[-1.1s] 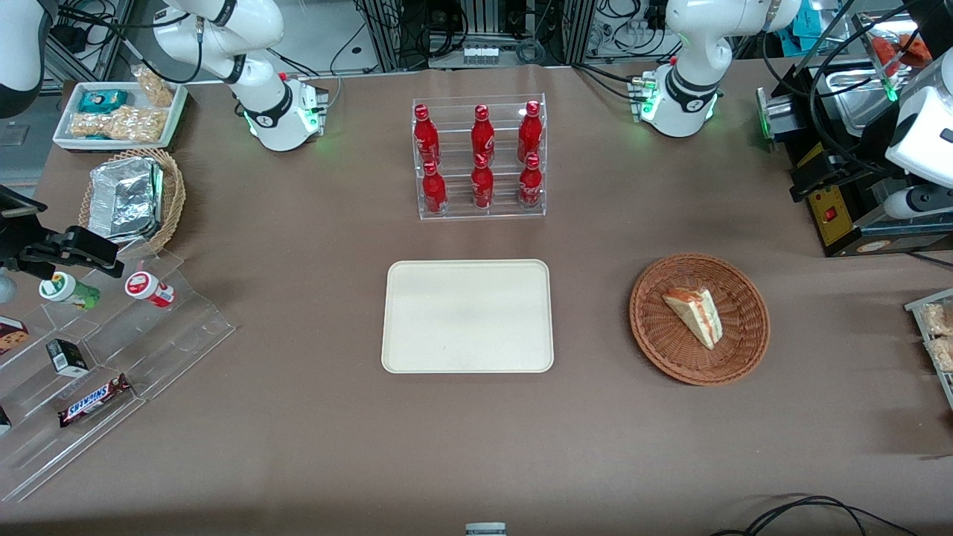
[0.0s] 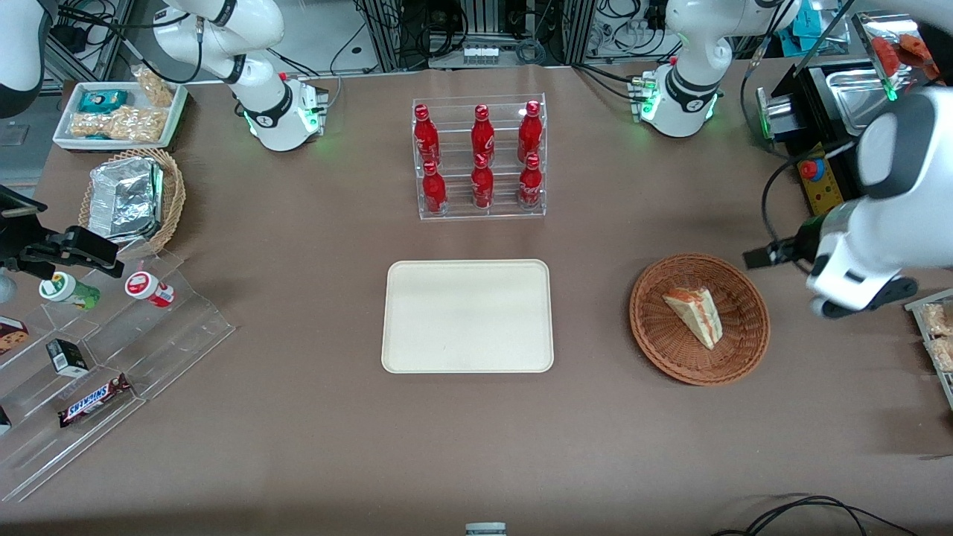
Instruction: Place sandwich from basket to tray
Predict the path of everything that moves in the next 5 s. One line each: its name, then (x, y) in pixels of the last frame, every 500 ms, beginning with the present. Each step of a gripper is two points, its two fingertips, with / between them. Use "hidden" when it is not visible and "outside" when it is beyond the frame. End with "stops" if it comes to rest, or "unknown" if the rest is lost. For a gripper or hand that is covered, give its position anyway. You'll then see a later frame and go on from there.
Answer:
triangular sandwich: (697, 314) (697, 314) (697, 314) (697, 314) (697, 315) (697, 318) (662, 315) (556, 303) (495, 311) (478, 314) (475, 316)
gripper: (750, 257)/(800, 241) (700, 297)/(740, 276) (683, 308)/(715, 284) (681, 306)/(710, 281) (684, 310)/(709, 287) (700, 314)/(709, 304) (665, 304)/(671, 300) (549, 280)/(557, 278) (488, 296)/(499, 294) (471, 300)/(487, 298) (458, 305)/(498, 297)

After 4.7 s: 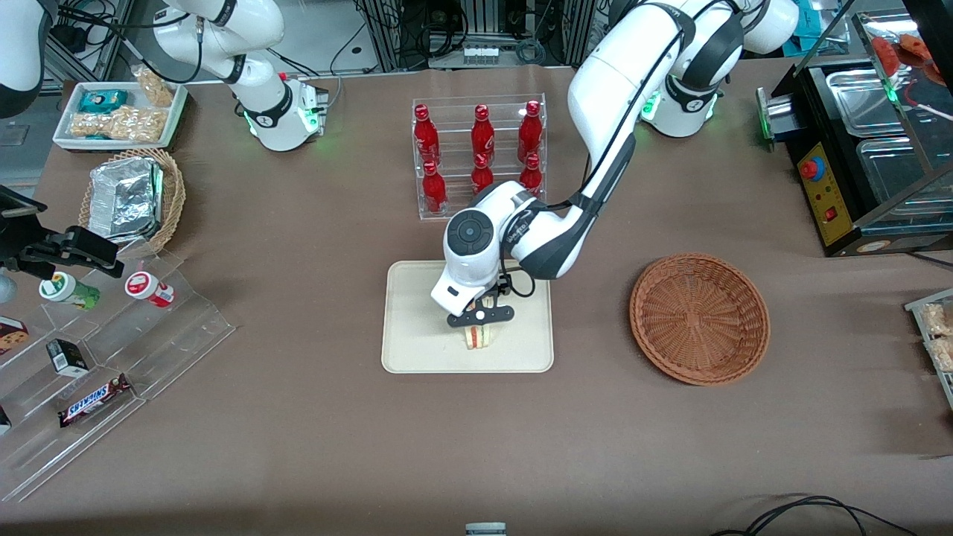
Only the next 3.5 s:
gripper: (463, 302)/(492, 298) (475, 308)/(518, 296) (592, 291)/(643, 277) (776, 265)/(833, 253) (798, 215)/(858, 204) (790, 188)/(851, 177) (805, 154)/(871, 146) (819, 148)/(885, 140)

